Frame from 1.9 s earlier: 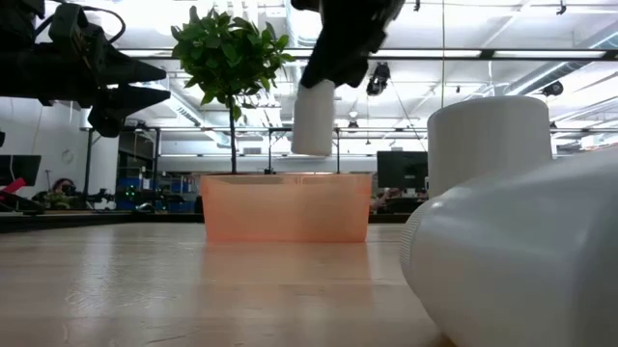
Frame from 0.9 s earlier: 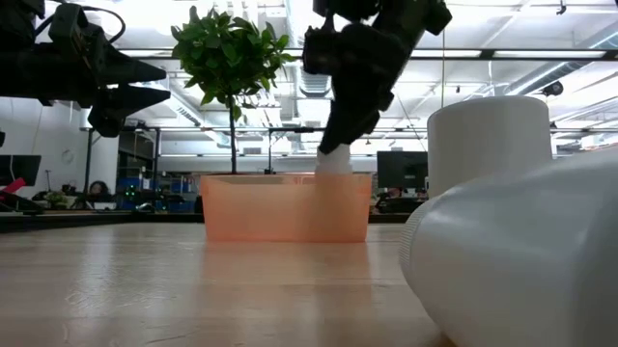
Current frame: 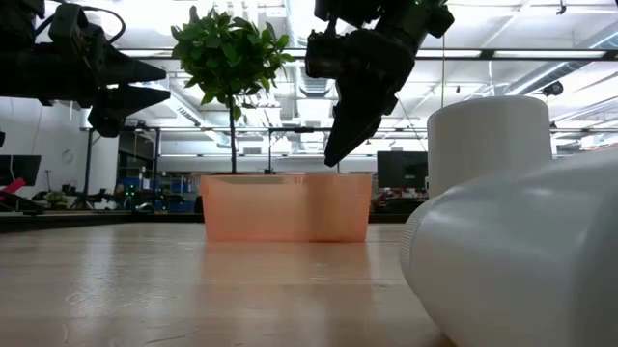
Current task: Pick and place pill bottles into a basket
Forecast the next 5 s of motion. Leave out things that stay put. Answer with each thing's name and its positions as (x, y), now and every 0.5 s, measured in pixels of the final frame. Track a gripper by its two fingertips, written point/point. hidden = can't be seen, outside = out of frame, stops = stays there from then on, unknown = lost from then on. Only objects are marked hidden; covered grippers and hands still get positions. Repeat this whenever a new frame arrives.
white pill bottle: (489, 200) (489, 200) (489, 200) (489, 200) (489, 200) (489, 200) (491, 198) (461, 188) (389, 143) (306, 64) (334, 22)
white pill bottle: (536, 262) (536, 262) (536, 262) (536, 262) (536, 262) (536, 262) (536, 262) (515, 259) (473, 255) (463, 255) (482, 255)
robot's right gripper: (330, 155)/(329, 164) (334, 148)/(331, 162) (391, 79)/(364, 118) (454, 4)/(413, 78) outside/(425, 80) (520, 58)/(433, 144) (547, 165)/(444, 212) (485, 155)/(449, 188) (356, 119)/(364, 156) outside/(293, 65) outside/(308, 55)

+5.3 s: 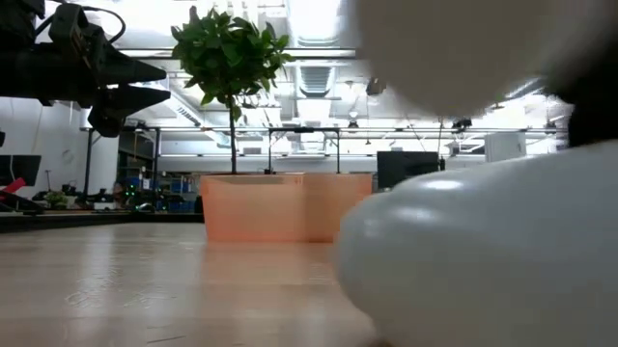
white pill bottle: (473, 35) hidden (589, 135) (546, 116) (504, 102) (462, 90) (419, 66) (461, 12) (540, 21) (551, 15) (536, 3)
white pill bottle: (502, 258) (391, 268) (433, 275) (446, 276) (442, 275) (433, 275) (436, 275) (443, 275) (436, 275) (430, 275) (438, 275)
robot's right gripper: outside/(451, 65) outside (562, 98)/(565, 157) (506, 92)/(513, 143) (496, 43)/(500, 100) outside/(464, 60) (378, 17)/(386, 59) outside/(454, 11) (551, 32)/(552, 40) (528, 15)/(528, 22) outside

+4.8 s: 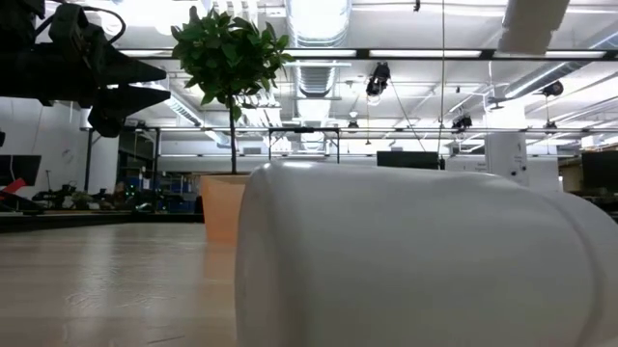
white pill bottle: (536, 3) hidden hidden hidden hidden hidden (547, 28) (540, 93) (530, 151) (517, 179) (530, 200)
robot's right gripper: outside/(521, 6) outside outside outside outside outside (530, 12)/(532, 51) (510, 69)/(521, 104) (496, 117)/(513, 156) (484, 158)/(514, 205) (508, 189)/(547, 237)

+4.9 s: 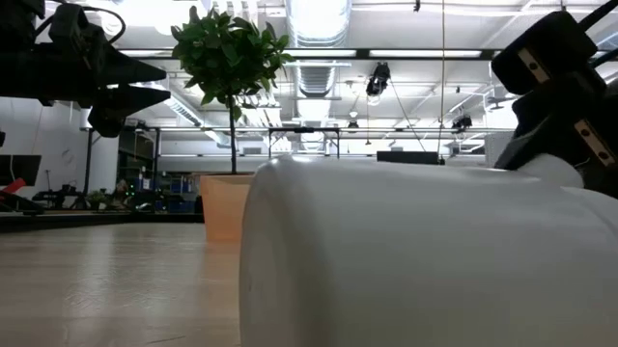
white pill bottle: (530, 200) hidden hidden hidden hidden hidden hidden hidden hidden (523, 194) (430, 166)
robot's right gripper: (495, 184)/(529, 229) (536, 196)/(588, 265) (571, 167)/(611, 258) outside outside outside outside outside outside (414, 164)/(416, 181) (375, 122)/(380, 150)

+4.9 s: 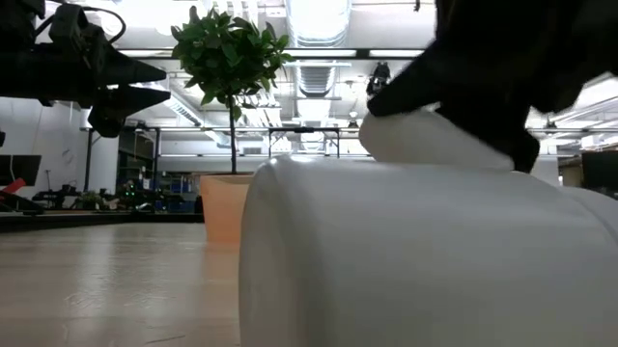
white pill bottle: (435, 162) (414, 180) (394, 198) hidden (400, 205) stops
white pill bottle: (441, 275) (441, 275) (441, 275) (441, 275) (441, 275) (441, 275) (441, 275) (441, 275) (435, 276) (422, 278) (416, 279)
robot's right gripper: (374, 117)/(381, 146) (373, 152)/(374, 170) (363, 165)/(364, 181) (356, 158)/(359, 184) (350, 83)/(352, 129) outside/(450, 66) outside/(406, 27) outside/(485, 164) outside/(498, 237) outside/(464, 244) (580, 165)/(462, 237)

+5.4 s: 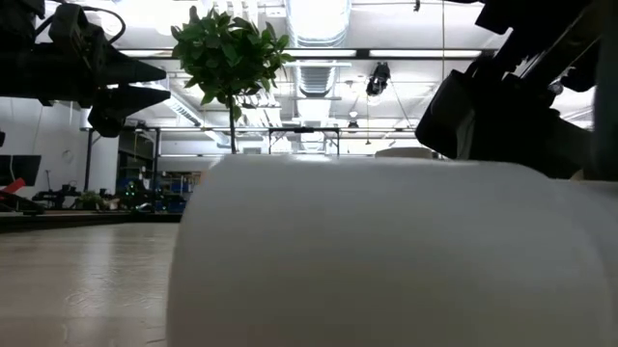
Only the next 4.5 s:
white pill bottle: (410, 280) (410, 255) (414, 247) (326, 253) (267, 260) (419, 260) (553, 261) (549, 260) (434, 229) (328, 218)
robot's right gripper: (605, 172)/(473, 240) outside/(464, 235) outside/(460, 222) (581, 183)/(399, 207) (584, 181)/(395, 203) (454, 89)/(329, 140) (530, 146)/(378, 170) (544, 130)/(397, 168) (446, 13)/(491, 73) (214, 36)/(337, 86)

